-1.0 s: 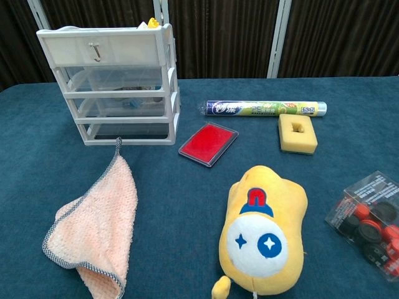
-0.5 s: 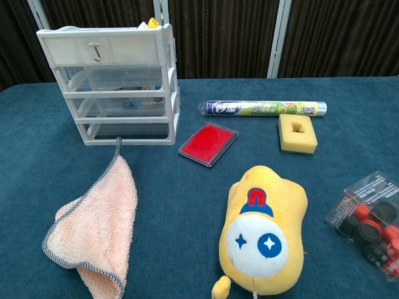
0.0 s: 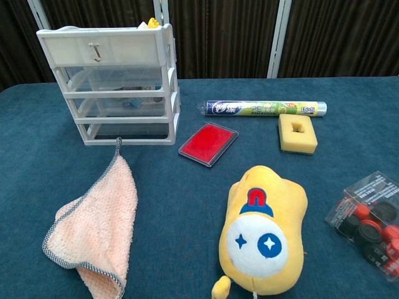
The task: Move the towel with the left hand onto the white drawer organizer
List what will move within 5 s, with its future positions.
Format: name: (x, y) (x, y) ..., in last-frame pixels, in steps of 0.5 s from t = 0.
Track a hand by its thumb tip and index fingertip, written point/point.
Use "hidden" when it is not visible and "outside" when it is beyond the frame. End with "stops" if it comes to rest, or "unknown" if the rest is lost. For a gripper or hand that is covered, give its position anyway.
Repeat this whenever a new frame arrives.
pink towel with checkered trim: (97, 226) (97, 226) (97, 226) (97, 227) (96, 229) (93, 223) (100, 170) (95, 108) (97, 89) (99, 81) (98, 79)
left five-fingered robot hand: outside (0, 227)/(39, 138) (54, 254)/(92, 172) (77, 267)/(110, 192) (84, 257)/(101, 205) (90, 223)/(77, 207) (91, 172)/(62, 166) (82, 111)/(53, 101) (82, 92)/(51, 80) (83, 83)/(51, 70) (82, 81)/(50, 68)

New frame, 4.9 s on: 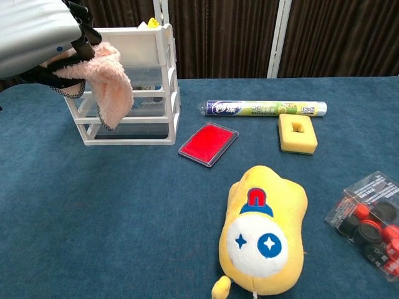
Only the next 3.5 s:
pink towel with checkered trim: (97, 79) (100, 81) (100, 87) (104, 98) (101, 109) (93, 158) (97, 154) (97, 154)
left five-fingered robot hand: (81, 80)/(49, 68) (85, 82)/(53, 70) (85, 88)/(55, 75) (91, 98)/(62, 88) (86, 111)/(139, 58) (66, 151)/(130, 92) (15, 172)/(71, 91) outside

